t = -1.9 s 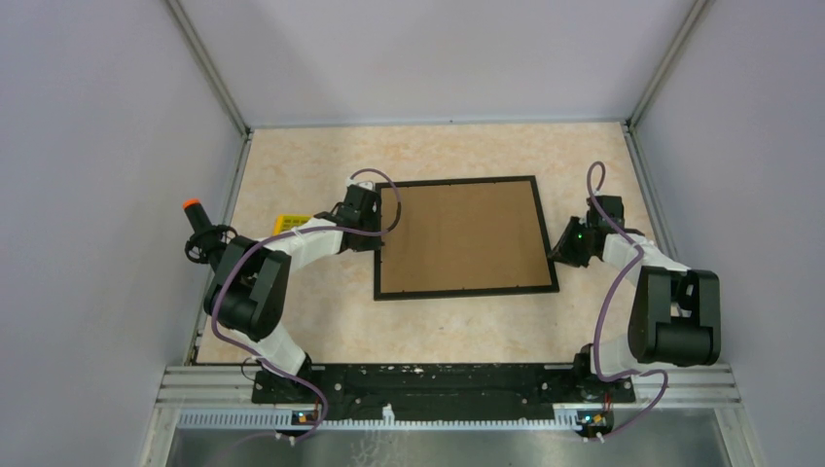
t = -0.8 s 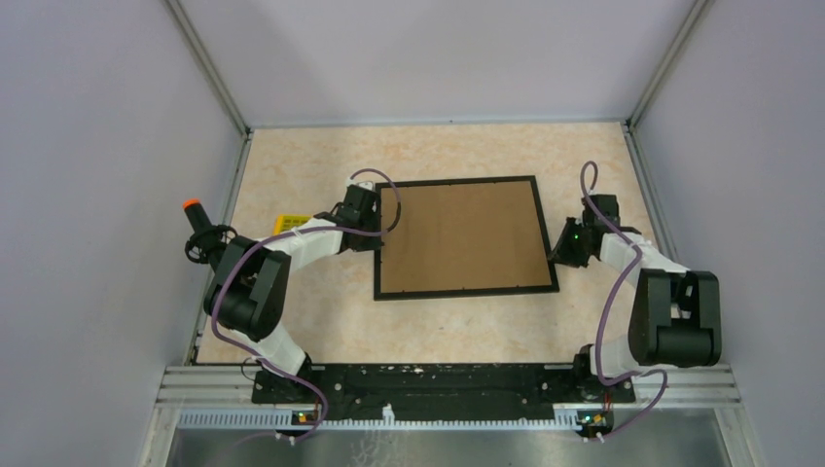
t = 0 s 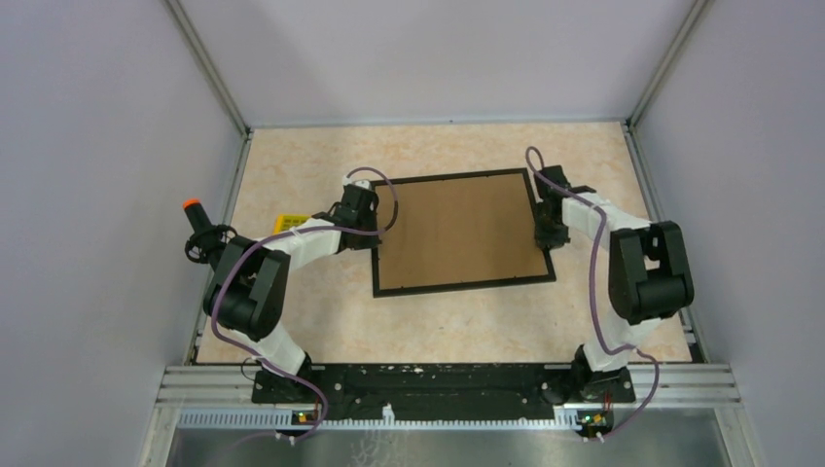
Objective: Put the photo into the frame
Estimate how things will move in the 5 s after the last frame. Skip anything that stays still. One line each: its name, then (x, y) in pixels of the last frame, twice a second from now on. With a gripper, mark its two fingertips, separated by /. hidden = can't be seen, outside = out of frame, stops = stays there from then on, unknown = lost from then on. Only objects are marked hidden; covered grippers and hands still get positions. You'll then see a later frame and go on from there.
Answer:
robot's left gripper: (375, 244)/(375, 244) (375, 244)/(375, 244) (375, 244)/(375, 244) (375, 244)/(375, 244) (376, 244)/(376, 244) (376, 244)/(376, 244) (376, 244)/(376, 244) (376, 244)/(376, 244) (378, 243)/(378, 243) (376, 267)/(394, 264) (428, 282)/(457, 298)
robot's right gripper: (541, 250)/(546, 250) (534, 247)/(540, 245) (547, 204)/(557, 207) (538, 205)/(543, 207) (533, 199)/(537, 200) (530, 199)/(535, 200) (526, 198)/(534, 198) (520, 196)/(535, 194) (512, 206)/(540, 210) (530, 271)/(548, 287) (534, 271)/(542, 282)

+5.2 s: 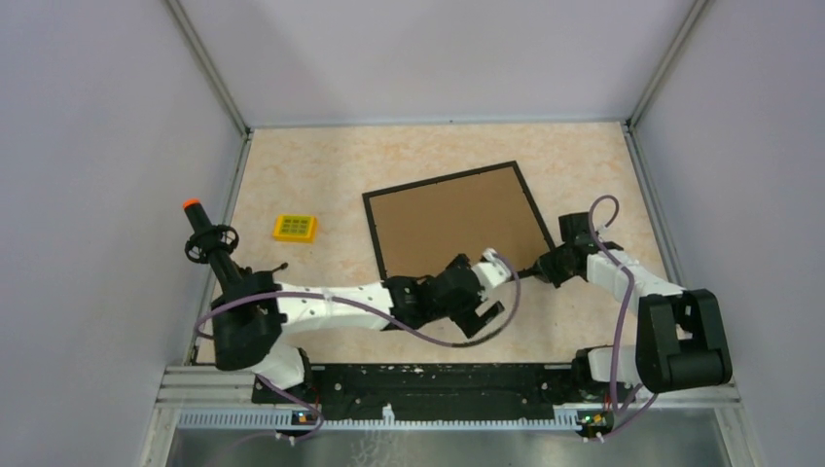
black picture frame with photo: (456, 231) (456, 225) (455, 218) (454, 205) (443, 175) (421, 188) (423, 220) (451, 230) (527, 255) (578, 264) (589, 268)
robot's left gripper: (462, 285)/(485, 316) (480, 265)/(490, 299) (478, 258)/(478, 267) (488, 223)/(489, 227) (440, 149)/(446, 152) (414, 151)/(420, 151) (379, 182)/(383, 179) (376, 182)/(379, 179) (475, 231)/(480, 228) (532, 245)/(536, 241) (485, 240)/(516, 230)
robot's right gripper: (535, 272)/(536, 273) (537, 268)/(538, 269) (533, 263)/(534, 265) (567, 161)/(600, 186) (582, 156)/(620, 175) (574, 165)/(612, 185) (566, 173)/(603, 192) (554, 185)/(589, 202) (551, 185)/(587, 202) (553, 185)/(589, 202) (555, 192)/(594, 202)

